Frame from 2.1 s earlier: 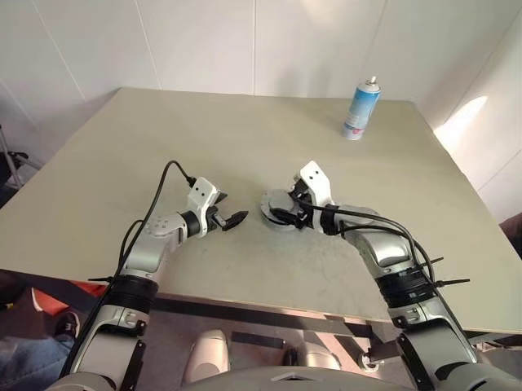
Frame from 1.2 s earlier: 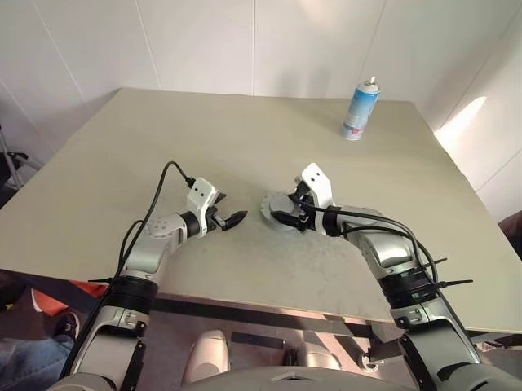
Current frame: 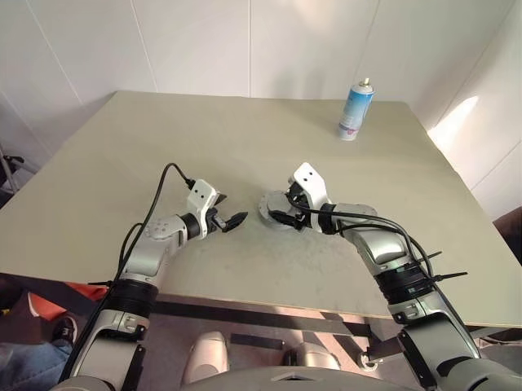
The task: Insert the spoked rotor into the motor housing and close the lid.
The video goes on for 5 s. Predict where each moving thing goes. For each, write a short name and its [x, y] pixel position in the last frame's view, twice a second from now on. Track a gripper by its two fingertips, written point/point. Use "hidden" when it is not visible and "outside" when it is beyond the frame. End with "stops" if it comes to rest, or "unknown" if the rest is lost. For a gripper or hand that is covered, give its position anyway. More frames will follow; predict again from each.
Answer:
round grey motor housing: [278, 210] [279, 211] [281, 213] [280, 213] [279, 213] [278, 214] [276, 214] [280, 214] [283, 214] [288, 214] [288, 213]
left gripper: [248, 213]/[227, 196] [248, 213]/[227, 196] [257, 199]/[235, 188] [268, 193]/[251, 190] [273, 199]/[261, 202] [276, 203]/[267, 209] [268, 204]/[261, 210] [268, 205]/[261, 209] [268, 202]/[260, 207] [265, 205]/[256, 212] [260, 195]/[249, 211]
right gripper: [268, 213]/[285, 194] [269, 213]/[286, 195] [271, 215]/[288, 197] [271, 215]/[288, 197] [270, 215]/[287, 198] [270, 215]/[286, 198] [268, 216]/[285, 199] [271, 215]/[290, 197] [279, 205]/[298, 190] stops

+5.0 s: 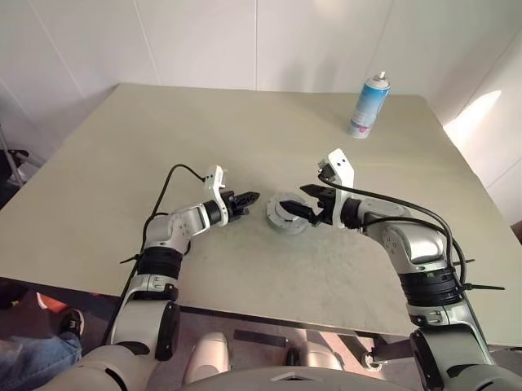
round grey motor housing: [288, 213] [286, 211] [287, 213] [286, 213] [280, 212] [272, 214] [268, 214] [268, 212] [268, 210] [264, 191] [259, 164]
left gripper: [260, 195]/[249, 211] [278, 201]/[267, 213] [279, 202]/[268, 214] [278, 202]/[268, 214] [277, 201]/[267, 214] [277, 198]/[267, 212] [272, 198]/[261, 213] [263, 200]/[254, 215] [255, 203]/[246, 217] [247, 185]/[241, 204] [237, 163]/[236, 181]
right gripper: [279, 202]/[299, 187] [280, 204]/[300, 190] [288, 203]/[310, 192] [291, 205]/[309, 210] [284, 200]/[299, 215] [274, 199]/[289, 216] [270, 202]/[284, 217] [269, 203]/[281, 217] [268, 204]/[277, 217] [266, 183]/[274, 198] [263, 155]/[268, 173]

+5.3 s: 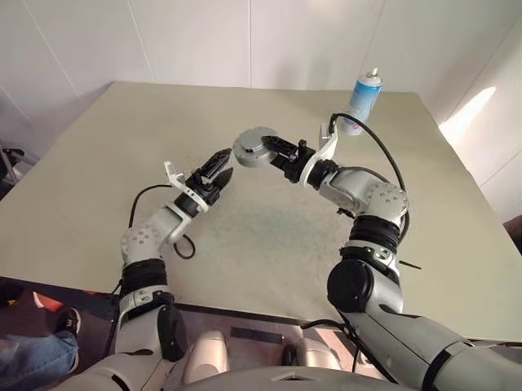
round grey motor housing: [256, 147] [255, 148] [252, 153] [249, 156] [228, 164] [187, 179] [158, 189] stops
left gripper: [231, 149]/[233, 168] [240, 130]/[244, 158] [255, 136]/[253, 160] [256, 141]/[253, 162] [234, 150]/[231, 171] [192, 165]/[191, 187] [129, 169]/[131, 194] [149, 146]/[134, 157] [222, 170]/[199, 161] [249, 192]/[227, 177] [248, 189]/[226, 174]
right gripper: [261, 138]/[265, 158] [258, 141]/[264, 160] [254, 145]/[260, 164] [254, 142]/[262, 165] [263, 140]/[275, 162] [265, 145]/[278, 165] [262, 152]/[276, 170] [271, 160]/[289, 163] [295, 178]/[314, 165] [304, 188]/[322, 171] [301, 188]/[319, 171]

